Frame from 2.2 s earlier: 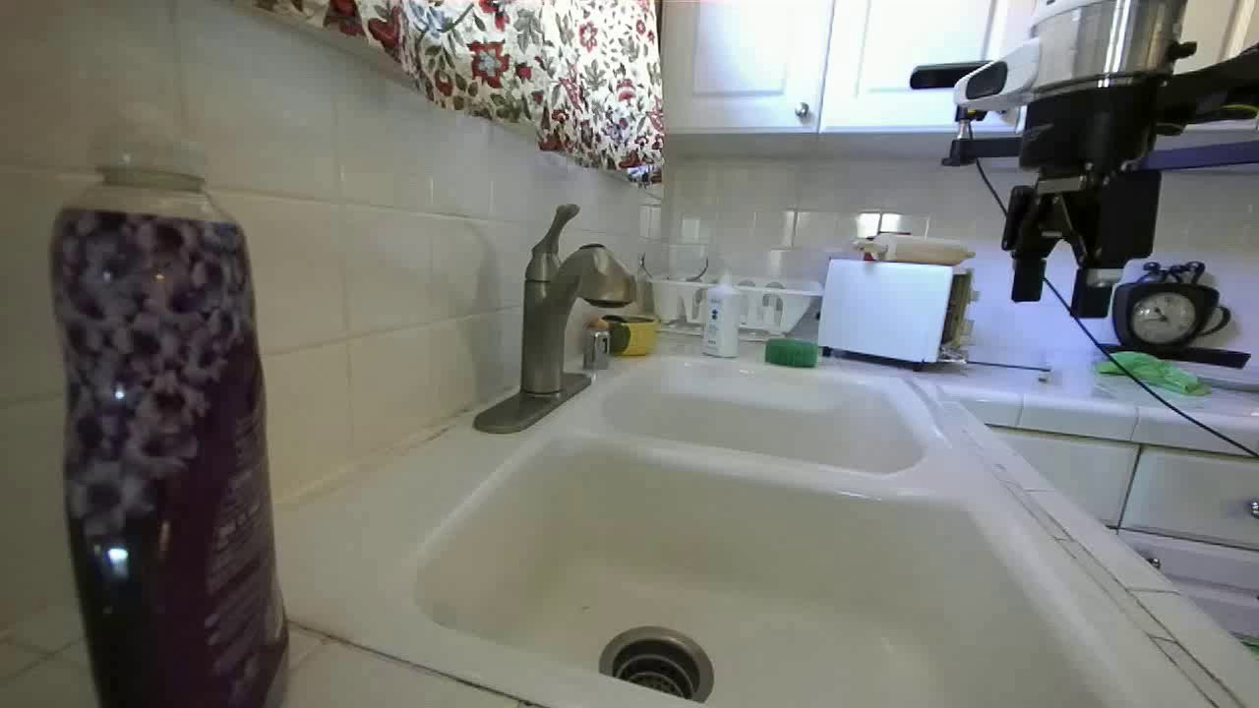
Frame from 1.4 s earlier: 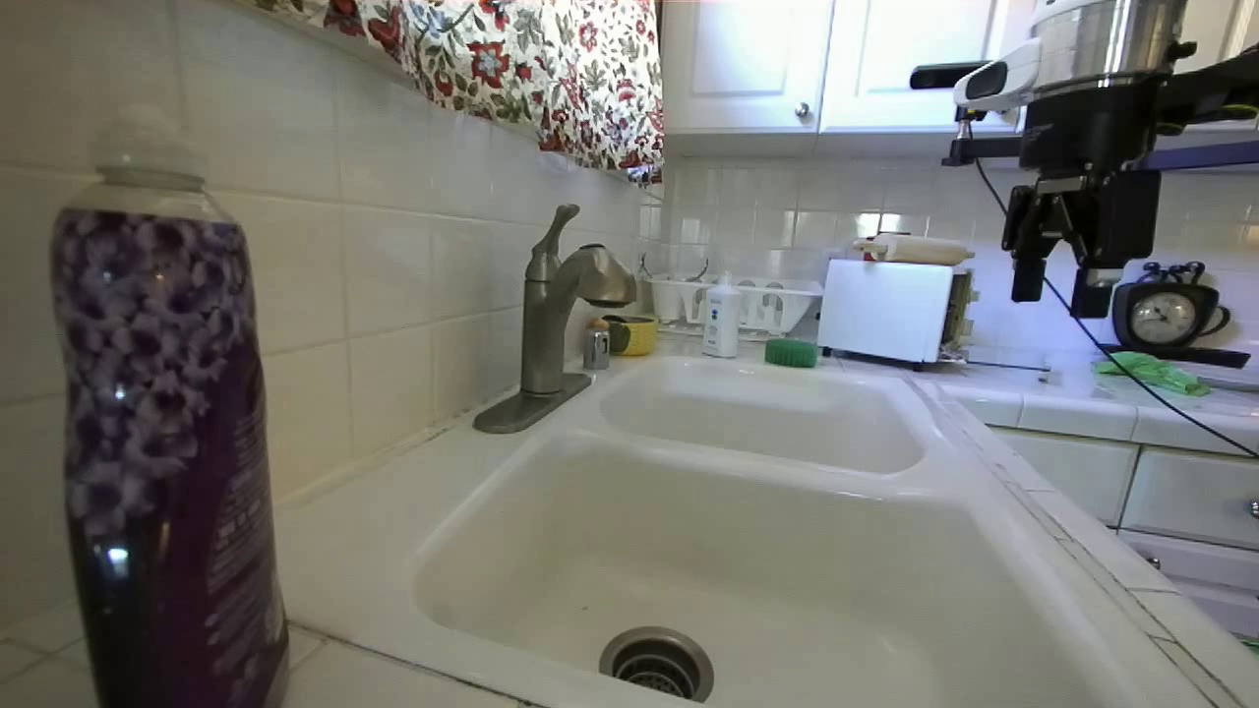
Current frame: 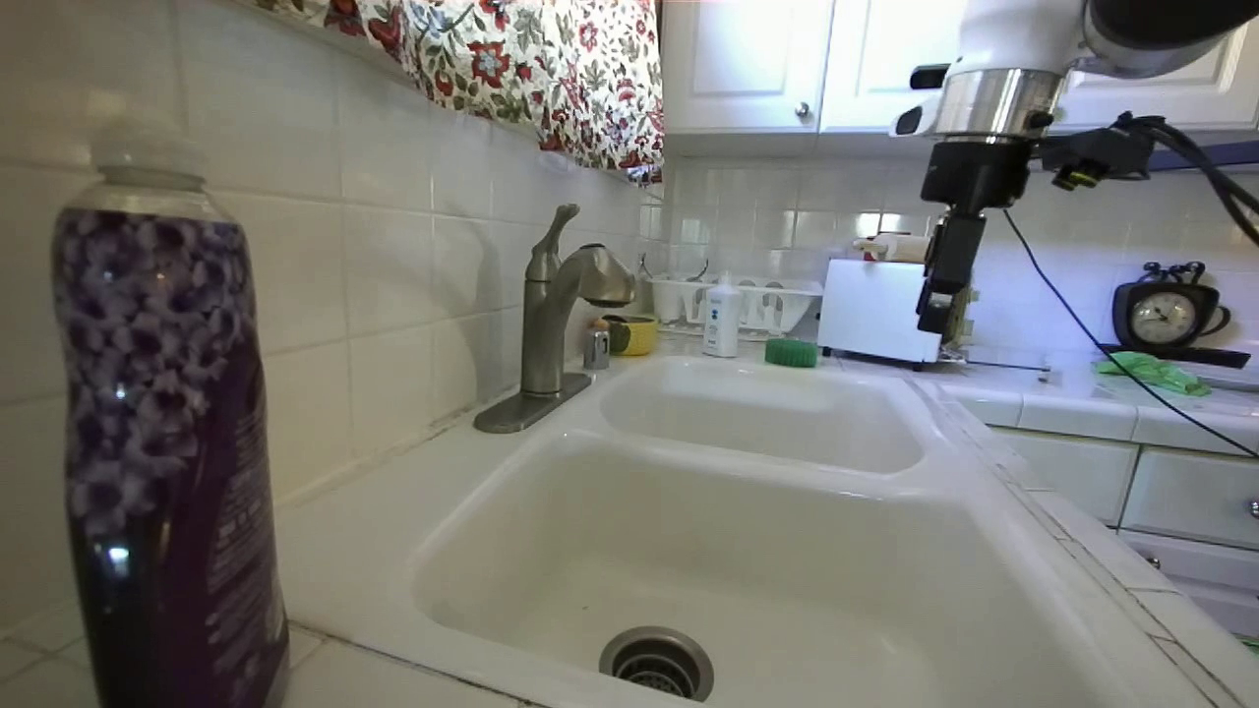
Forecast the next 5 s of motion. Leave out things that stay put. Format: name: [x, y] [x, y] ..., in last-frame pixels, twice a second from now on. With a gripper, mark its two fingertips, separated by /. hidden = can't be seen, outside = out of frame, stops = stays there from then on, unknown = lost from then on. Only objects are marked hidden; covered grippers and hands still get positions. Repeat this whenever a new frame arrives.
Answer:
gripper: [925, 313]/[929, 329] [867, 335]/[852, 350] [822, 355]/[795, 368] [804, 388]/[765, 395] [782, 415]/[738, 421] [781, 420]/[737, 425] [772, 439]/[729, 447] [743, 462]/[700, 472] [738, 481]/[695, 493] [728, 493]/[691, 500] [729, 500]/[693, 507]

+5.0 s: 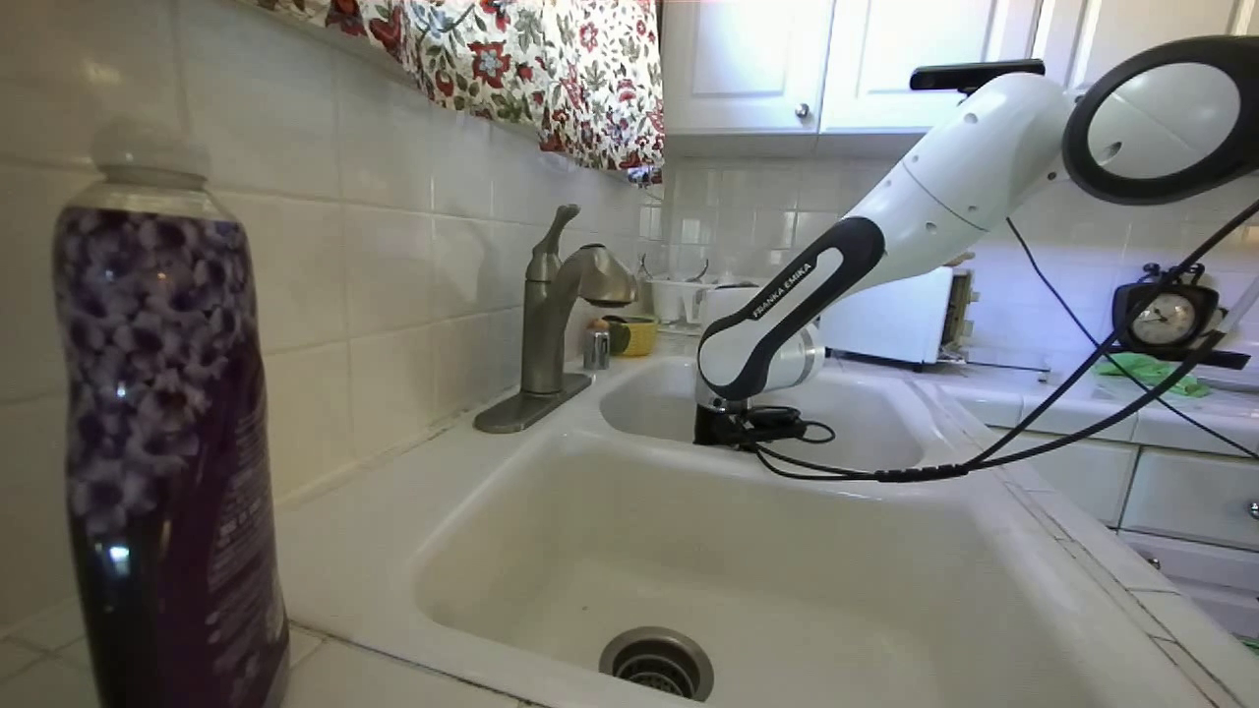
gripper: [729, 500]/[693, 507] [725, 507]/[694, 513] [719, 510]/[692, 515] [716, 514]/[693, 518] [710, 521]/[698, 523] [708, 521]/[699, 522] [704, 499]/[695, 500] [696, 464]/[687, 465] [691, 446]/[682, 446] [688, 451]/[679, 451] [684, 455]/[673, 456]

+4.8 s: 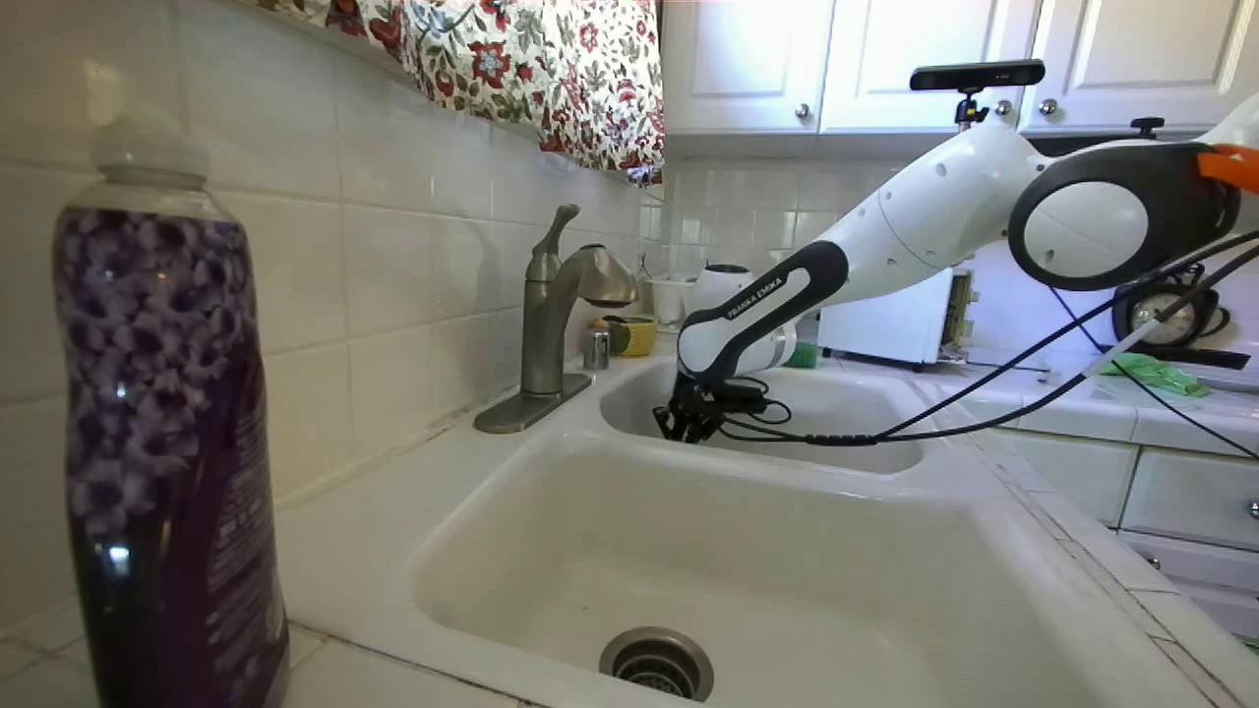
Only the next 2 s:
gripper: [685, 454]/[676, 454] [688, 449]/[663, 450] [701, 428]/[657, 429] [716, 399]/[672, 401] [741, 377]/[702, 381]

